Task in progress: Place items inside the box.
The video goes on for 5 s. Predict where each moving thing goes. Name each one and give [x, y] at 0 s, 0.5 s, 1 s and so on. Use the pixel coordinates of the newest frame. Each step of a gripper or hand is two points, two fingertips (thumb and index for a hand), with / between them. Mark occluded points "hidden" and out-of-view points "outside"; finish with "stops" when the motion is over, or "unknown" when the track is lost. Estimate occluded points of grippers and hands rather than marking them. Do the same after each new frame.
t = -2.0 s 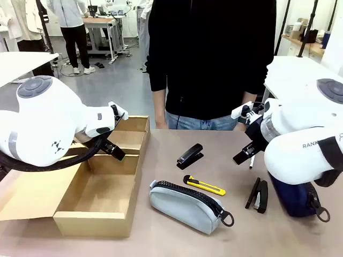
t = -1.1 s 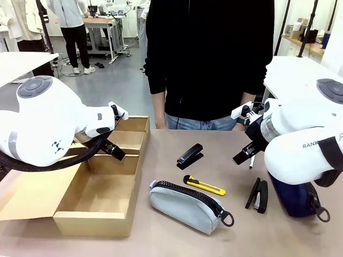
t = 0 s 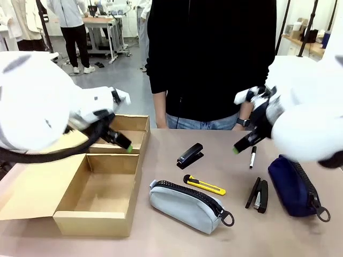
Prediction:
white marker with black cap: [253, 157] [253, 157] [253, 157] [253, 157] [253, 157] [253, 157] hidden [227, 135] [204, 117] [138, 119] [112, 137]
hand on the left: [169, 135]/[164, 143] [169, 135]/[165, 143] [169, 135]/[165, 143] [169, 135]/[164, 143] [168, 135]/[163, 143] [166, 134]/[161, 142] [165, 133]/[161, 142] [167, 126]/[163, 132] [183, 112]/[182, 119] [141, 116]/[135, 124] [126, 128]/[110, 135]
hand on the right: [230, 135]/[233, 145] [230, 136]/[233, 145] [230, 136]/[233, 145] [230, 136]/[233, 145] [227, 132]/[230, 140] [224, 124]/[226, 131] [241, 154]/[246, 162] [229, 143]/[233, 149] [204, 116]/[207, 122] [208, 116]/[211, 121] [226, 131]/[229, 139]
robot's left gripper: [138, 154]/[120, 145] [82, 98]/[70, 106] outside outside outside outside stops
robot's right gripper: [252, 141]/[233, 151] [324, 100]/[305, 88] outside outside outside outside/[331, 118] outside outside outside [339, 165]/[311, 156] [334, 171]/[305, 168]

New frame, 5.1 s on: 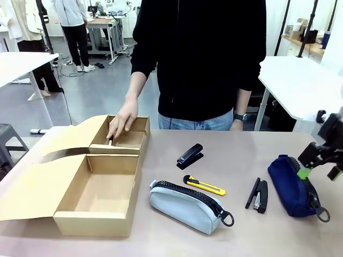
navy blue pencil case: [295, 186] [295, 186] [295, 186] [295, 186] [302, 185] [333, 179] [341, 176] [327, 170] [319, 165] [321, 161] [286, 161]
yellow utility knife: [204, 186] [204, 186] [204, 186] [204, 186] [204, 186] [204, 186] [204, 186] [204, 187] [181, 170] [143, 142] [126, 133]
hand on the left: [127, 130]/[109, 138] [164, 108]/[165, 113] [158, 118]/[156, 124] [152, 127]/[148, 135] [155, 131]/[150, 139] [167, 128]/[162, 136] [191, 142]/[191, 154] [201, 166]/[203, 180] [183, 162]/[182, 173] [147, 136]/[142, 143] [132, 127]/[124, 133]
hand on the right: [229, 134]/[233, 143] [218, 134]/[221, 142] [218, 134]/[221, 142] [219, 134]/[222, 142] [221, 133]/[224, 142] [227, 134]/[230, 142] [234, 135]/[236, 144] [237, 133]/[239, 142] [235, 133]/[238, 142] [232, 135]/[235, 144] outside
robot's right gripper: [331, 176]/[301, 173] [313, 190]/[285, 187] [295, 191]/[293, 191] [293, 190]/[292, 190] [295, 189]/[293, 188] [335, 184]/[332, 183] outside [297, 177]/[294, 177] outside outside [236, 170]/[233, 168]

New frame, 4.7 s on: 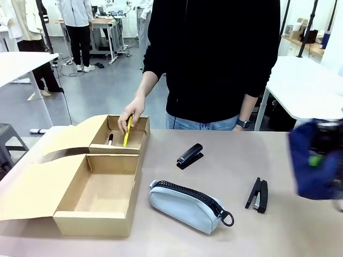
navy blue pencil case: [322, 160] [262, 161] [202, 162] [144, 165] [104, 172] [103, 178] [102, 184] [102, 188] stops
yellow utility knife: [128, 131] [125, 134] [122, 138] [120, 141] hidden hidden hidden hidden hidden hidden [120, 141]
hand on the left: [133, 126]/[126, 131] [131, 128]/[123, 134] [129, 129]/[119, 137] [128, 131]/[117, 140] outside outside outside outside outside outside [169, 117]/[164, 126]
hand on the right: [231, 136]/[234, 145] outside outside outside [221, 136]/[225, 145] outside outside outside outside [218, 134]/[222, 143] [223, 134]/[226, 143]
robot's right gripper: [322, 167]/[319, 166] [188, 178]/[185, 177] [166, 175]/[163, 174] [142, 166]/[140, 165] [101, 174]/[98, 173] [98, 184]/[96, 183] [101, 193]/[98, 192] [112, 194]/[89, 185] [113, 191]/[86, 180] [114, 174]/[85, 161] [173, 164]/[140, 153]

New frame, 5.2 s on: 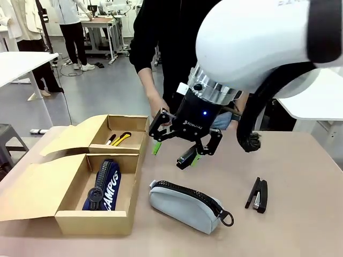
glossy black stapler: [190, 156] [190, 156] [185, 152] [156, 144] [128, 137] stops
hand on the left: [169, 117]/[164, 126] [191, 137]/[195, 148] [187, 145]/[187, 154] [160, 141]/[152, 143] [133, 137]/[117, 133] [141, 129]/[130, 130] [162, 109]/[159, 111] [153, 130]/[149, 138] [149, 131]/[144, 139] [149, 131]/[145, 139] [152, 131]/[147, 139]
hand on the right: [225, 134]/[228, 142] [227, 134]/[230, 143] [228, 132]/[232, 141] [227, 133]/[230, 142] [225, 134]/[228, 142] [222, 134]/[225, 142] [219, 134]/[222, 143] [215, 134]/[219, 142] [216, 134]/[219, 142] [212, 130]/[216, 137] [202, 146]/[204, 155]
robot's right gripper: [187, 165]/[153, 154] [198, 121]/[168, 98] [336, 52]/outside outside outside outside outside outside outside/[305, 154] [277, 180]/[239, 179] [289, 173]/[255, 172]

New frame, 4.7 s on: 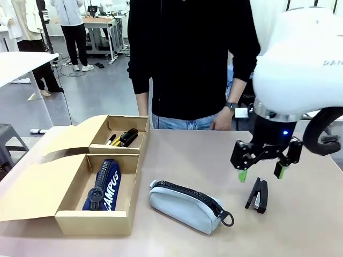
light blue pencil case: [188, 207] [188, 207] [187, 203] [187, 193] [201, 138] [178, 132] [155, 127] [132, 121] [135, 133] [135, 137] [132, 135]
hand on the left: [150, 131]/[145, 139] [154, 132]/[149, 139] [157, 132]/[152, 139] [158, 131]/[153, 139] [163, 127]/[159, 134] [153, 121]/[146, 127] [142, 115]/[133, 119] [132, 108]/[120, 111] [136, 122]/[123, 126] [137, 133]/[123, 132] [138, 133]/[121, 134]
hand on the right: [211, 128]/[215, 135] [196, 157]/[197, 168] [189, 175]/[188, 188] [196, 178]/[191, 188] [207, 123]/[207, 134] [214, 125]/[215, 134] [221, 127]/[223, 134] [228, 128]/[231, 133] [229, 134]/[232, 143] [226, 134]/[230, 143] [224, 134]/[228, 142]
robot's right gripper: [274, 178]/[240, 180] [288, 175]/[253, 174] [340, 160]/[304, 141] outside outside outside [300, 181]/[266, 173] [286, 184]/[253, 183] [283, 187]/[250, 187] [276, 183]/[244, 173] [278, 186]/[247, 172]

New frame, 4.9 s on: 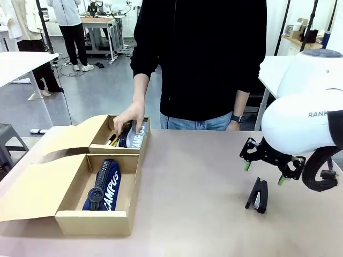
black stapler: [258, 195] [258, 195] [258, 195] [258, 195] [257, 195] [258, 200] [259, 209] [243, 204] [199, 193] [261, 196] [275, 196]
cardboard box with hinged lid: [105, 138] [105, 138] [105, 138] [105, 138] [105, 138] [104, 137] [101, 132] [116, 127] [119, 134] [119, 138] [118, 138]
hand on the left: [137, 133]/[119, 134] [140, 132]/[127, 136] [144, 132]/[134, 137] [147, 132]/[142, 139] [141, 128]/[134, 136] [116, 108]/[110, 118] [96, 94]/[96, 105] [114, 74]/[111, 85] [141, 100]/[132, 105] [148, 117]/[142, 116] [144, 116]/[139, 116]
hand on the right: [225, 134]/[228, 143] [222, 133]/[225, 140] [218, 131]/[222, 138] [215, 130]/[219, 135] [170, 108]/[174, 115] [93, 114]/[91, 124] [71, 121]/[68, 142] [97, 99]/[86, 124] [129, 125]/[129, 135] [137, 139]/[139, 147] [137, 141]/[140, 147]
robot's right gripper: [276, 183]/[246, 170] [281, 199]/[251, 187] [274, 200]/[248, 188] [269, 200]/[248, 191] [262, 197]/[249, 192] [262, 198]/[249, 194] [258, 206]/[241, 203] [252, 201]/[236, 198] [185, 191]/[171, 188] [263, 194]/[249, 188] [280, 187]/[264, 181]

